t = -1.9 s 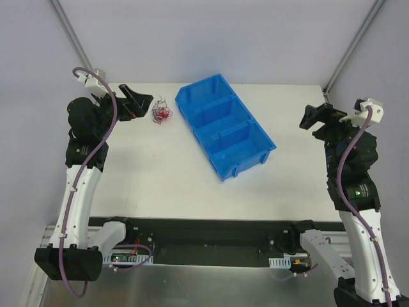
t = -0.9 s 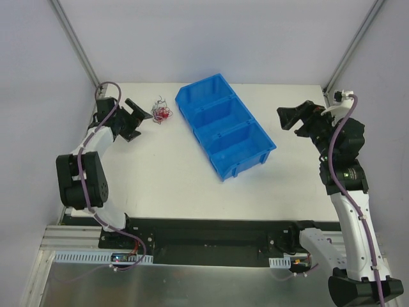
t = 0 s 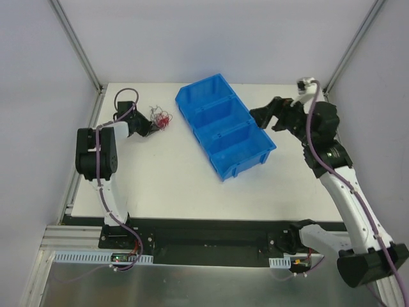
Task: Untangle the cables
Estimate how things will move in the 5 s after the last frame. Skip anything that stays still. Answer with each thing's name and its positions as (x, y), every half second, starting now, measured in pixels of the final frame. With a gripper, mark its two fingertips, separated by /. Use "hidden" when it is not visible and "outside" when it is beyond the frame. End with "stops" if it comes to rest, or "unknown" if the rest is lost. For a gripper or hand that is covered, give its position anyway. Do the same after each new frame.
red cable: (164, 120) (164, 165) (160, 172) (160, 172) (160, 172) (160, 172) (160, 172) (165, 170) (172, 174) (178, 188) (178, 195)
black cable: (158, 116) (160, 162) (153, 166) (153, 166) (153, 166) (153, 167) (154, 165) (158, 157) (158, 136) (161, 138) (168, 137)
dark purple cable: (158, 119) (158, 164) (153, 172) (153, 172) (153, 172) (153, 172) (154, 172) (158, 171) (162, 175) (166, 183) (164, 187)
white cable: (161, 120) (161, 165) (157, 172) (157, 172) (157, 172) (157, 172) (157, 172) (162, 171) (168, 175) (172, 186) (171, 192)
robot's left gripper: (158, 128)/(159, 127) (154, 155)/(160, 149) (141, 146)/(153, 139) (120, 152)/(133, 144) (125, 152)/(138, 144) (130, 153)/(142, 145) (141, 169)/(150, 161) (148, 176)/(158, 166) (150, 177)/(158, 168) (147, 159)/(157, 152) (166, 151)/(174, 155)
robot's right gripper: (250, 111)/(269, 109) (188, 135)/(203, 125) (171, 149)/(183, 141) (159, 154)/(167, 153) (149, 160)/(155, 160) (149, 161)/(152, 161) (157, 161)/(157, 161) (156, 151)/(156, 151) (151, 115)/(151, 115) (149, 110)/(149, 110) (167, 112)/(167, 112)

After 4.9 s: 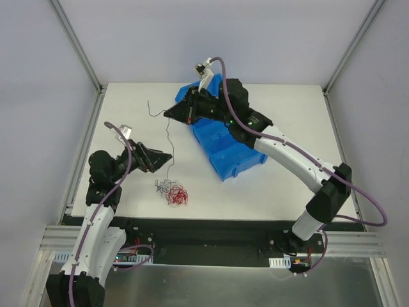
red cable: (178, 195) (179, 191) (173, 177) (165, 167) (156, 164) (153, 166) (147, 173) (141, 177) (137, 177) stops
black cable: (168, 137) (171, 137) (154, 137) (151, 130) (144, 118) (134, 105) (115, 110) (118, 124) (135, 140) (140, 146) (146, 147)
dark purple cable: (164, 187) (164, 187) (162, 186) (158, 178) (157, 168) (165, 164) (158, 167) (154, 168) stops
white cable: (171, 192) (172, 190) (169, 181) (162, 171) (157, 166) (158, 166) (153, 170) (149, 173) stops
robot's left gripper: (163, 151)/(171, 154) (187, 155)/(188, 156) (162, 126)/(163, 127) (158, 116)/(159, 116) (141, 78)/(142, 78) (124, 60)/(126, 60) (88, 33)/(90, 33) (117, 67)/(118, 66) (129, 93)/(130, 93) (136, 97)/(138, 96) (149, 103)/(150, 103)
robot's right gripper: (165, 113)/(165, 113) (172, 110)/(172, 110) (164, 124)/(172, 120) (149, 143)/(154, 137) (144, 149)/(145, 148) (143, 149)/(146, 148) (145, 152)/(150, 152) (150, 141)/(163, 136) (160, 131)/(169, 122) (145, 147)/(151, 138) (141, 148)/(146, 141)

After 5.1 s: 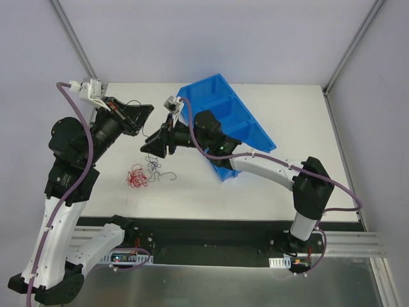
black cable: (148, 147) (154, 155) (182, 143) (205, 127) (223, 113) (229, 114) (232, 129) (238, 137) (239, 149) stops
robot's left gripper: (151, 105)/(152, 105) (146, 108)/(147, 108) (149, 137)/(159, 134) (153, 143)/(167, 139) (156, 141)/(172, 137) (158, 141)/(174, 137) (159, 140)/(175, 136) (160, 143)/(176, 138) (162, 146)/(177, 140) (161, 147)/(176, 141) (148, 151)/(160, 141)
robot's right gripper: (141, 148)/(146, 141) (149, 143)/(149, 143) (176, 118)/(176, 118) (215, 104)/(215, 104) (237, 95)/(237, 95) (239, 92)/(239, 92) (243, 99)/(243, 99) (250, 118)/(250, 118) (247, 132)/(247, 132) (241, 138)/(242, 137) (244, 135)/(245, 134)

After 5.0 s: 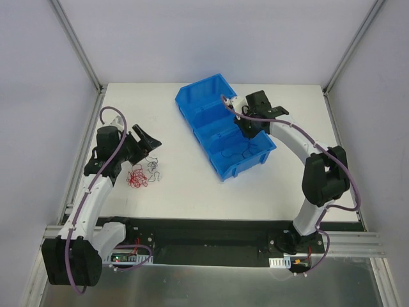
red cable: (137, 177) (137, 177) (137, 177) (137, 177) (143, 168) (155, 166) (152, 167) (139, 167) stops
dark purple cable: (153, 169) (153, 169) (153, 169) (153, 169) (147, 152) (149, 145) (140, 134) (111, 120) (113, 138) (131, 142) (148, 140)
white cable: (147, 174) (147, 174) (147, 174) (147, 174) (145, 162) (153, 157) (148, 152) (135, 147) (134, 157) (137, 157) (144, 155)
robot's left gripper: (148, 152)/(160, 142) (143, 152)/(155, 146) (143, 157)/(156, 154) (151, 159)/(155, 158) (147, 137)/(148, 137) (149, 133)/(150, 132) (134, 111)/(135, 110) (102, 89)/(103, 89) (108, 113)/(109, 112) (133, 115)/(134, 115) (149, 120)/(150, 120)
robot's right gripper: (244, 135)/(244, 135) (238, 140)/(242, 135) (236, 138)/(242, 130) (229, 141)/(236, 132) (193, 128)/(203, 117) (147, 152)/(155, 141) (142, 147)/(142, 147) (138, 152)/(138, 152) (144, 156)/(149, 152) (146, 156)/(156, 140) (150, 166)/(163, 150)

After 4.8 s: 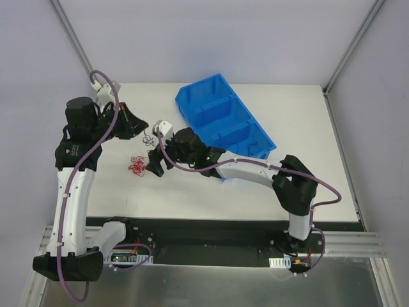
dark purple cable: (148, 140) (148, 140) (142, 134) (123, 113) (114, 105) (115, 124) (123, 140) (134, 145) (136, 145) (151, 149) (199, 130)
white cable: (144, 155) (144, 155) (144, 150) (141, 141) (148, 153) (155, 165) (157, 166) (157, 166) (157, 166) (157, 164) (157, 162)
robot's left gripper: (147, 123)/(148, 123) (149, 119)/(150, 119) (144, 110)/(145, 110) (112, 88)/(114, 87) (85, 63)/(87, 63) (101, 83)/(102, 83) (120, 115)/(121, 114) (127, 118)/(128, 117) (135, 122)/(136, 121) (126, 133)/(142, 123) (116, 139)/(137, 130)
robot's right gripper: (146, 167)/(158, 151) (151, 154)/(166, 137) (145, 145)/(146, 145) (139, 139)/(139, 138) (151, 154)/(151, 154) (147, 156)/(160, 148) (155, 141)/(167, 124) (140, 129)/(148, 115) (134, 139)/(138, 130) (148, 135)/(148, 135) (196, 119)/(196, 119)

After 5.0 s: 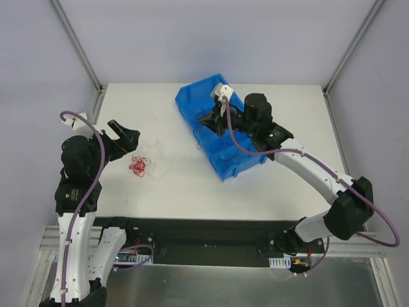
dark purple cable: (202, 129) (229, 138) (241, 148) stops
white cable: (157, 162) (158, 163) (158, 166) (158, 168) (158, 165) (153, 149) (148, 130) (165, 135) (184, 122) (204, 122) (216, 127)
robot's left gripper: (116, 139)/(138, 131) (128, 141)/(148, 133) (153, 150)/(168, 143) (153, 148)/(169, 146) (163, 152)/(164, 152) (149, 126)/(150, 126) (144, 112)/(146, 112) (157, 122)/(158, 122) (141, 128)/(157, 127) (131, 137)/(152, 133) (134, 149)/(154, 144)
robot's right gripper: (198, 120)/(198, 120) (239, 129)/(239, 129) (244, 142)/(244, 141) (244, 140)/(252, 130) (225, 131)/(235, 118) (205, 127)/(220, 113) (178, 134)/(189, 117) (167, 132)/(172, 125) (180, 120)/(180, 120) (207, 106)/(207, 106) (228, 117)/(228, 117)

